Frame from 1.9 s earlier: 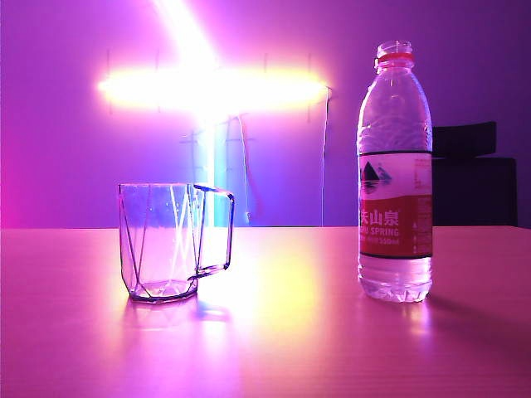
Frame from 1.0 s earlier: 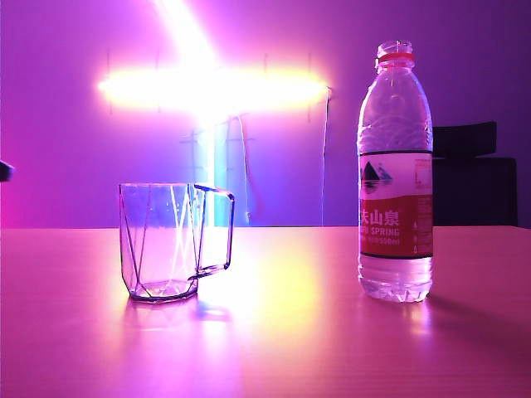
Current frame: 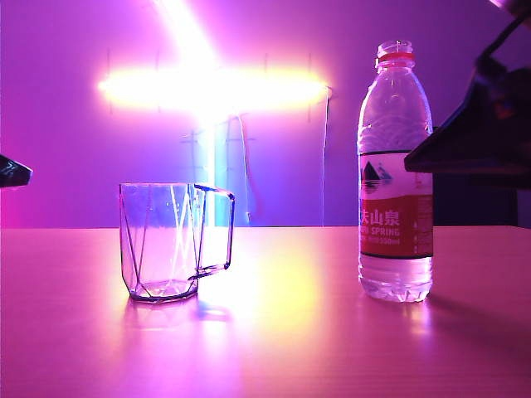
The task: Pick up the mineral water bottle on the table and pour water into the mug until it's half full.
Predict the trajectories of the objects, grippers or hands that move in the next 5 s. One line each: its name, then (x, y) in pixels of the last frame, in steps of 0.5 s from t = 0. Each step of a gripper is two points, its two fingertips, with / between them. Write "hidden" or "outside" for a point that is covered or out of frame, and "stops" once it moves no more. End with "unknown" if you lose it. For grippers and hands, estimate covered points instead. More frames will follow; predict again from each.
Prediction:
clear water bottle with red label: (395, 173) (395, 173) (395, 173) (395, 173) (394, 173) (353, 163) (305, 148) (276, 147) (262, 154) (276, 151) (283, 151)
robot's left gripper: (32, 178)/(32, 178) (32, 177)/(32, 177) (32, 177)/(32, 177) (32, 177)/(32, 177) (30, 177)/(30, 177) outside (3, 134)/(3, 134) stops
robot's right gripper: (411, 166)/(474, 182) (373, 196)/(434, 205) (342, 192)/(400, 201) (351, 193)/(393, 199) (354, 193)/(390, 198) (330, 173)/(362, 169) (290, 178)/(312, 159) (275, 186)/(287, 158) (271, 194)/(274, 159) (292, 186)/(290, 150) (297, 182)/(291, 146)

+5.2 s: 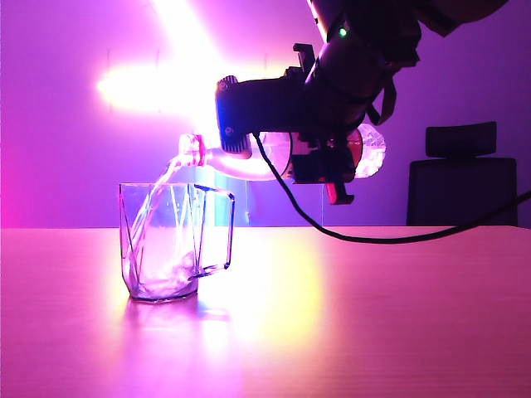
clear water bottle with red label: (284, 151) (287, 143) (291, 142) (290, 142) (291, 146) (317, 144) (367, 162) (368, 174) stops
robot's left gripper: (0, 135)/(0, 135) (0, 135)/(0, 135) (0, 135)/(0, 135) (0, 135)/(0, 135) outside outside outside outside outside outside outside
robot's right gripper: (299, 181)/(292, 145) (302, 171)/(294, 135) (306, 170)/(298, 134) (303, 169)/(299, 133) (288, 177)/(301, 145) (290, 171)/(325, 173) (328, 183)/(370, 192) (329, 191)/(389, 203) (338, 182)/(399, 198) (357, 161)/(421, 183) (411, 71)/(470, 112)

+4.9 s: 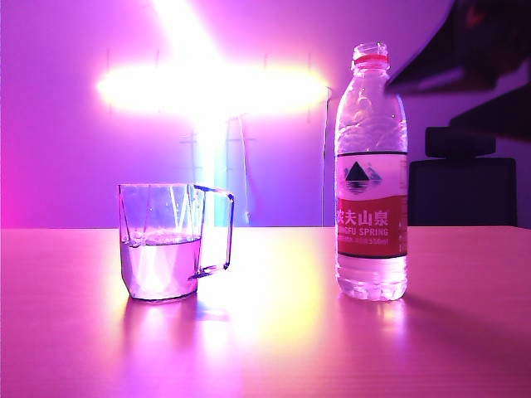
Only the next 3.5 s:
robot's right gripper: (386, 94)/(452, 130) (497, 27)/(497, 27) (515, 45)/(515, 46) outside outside outside stops

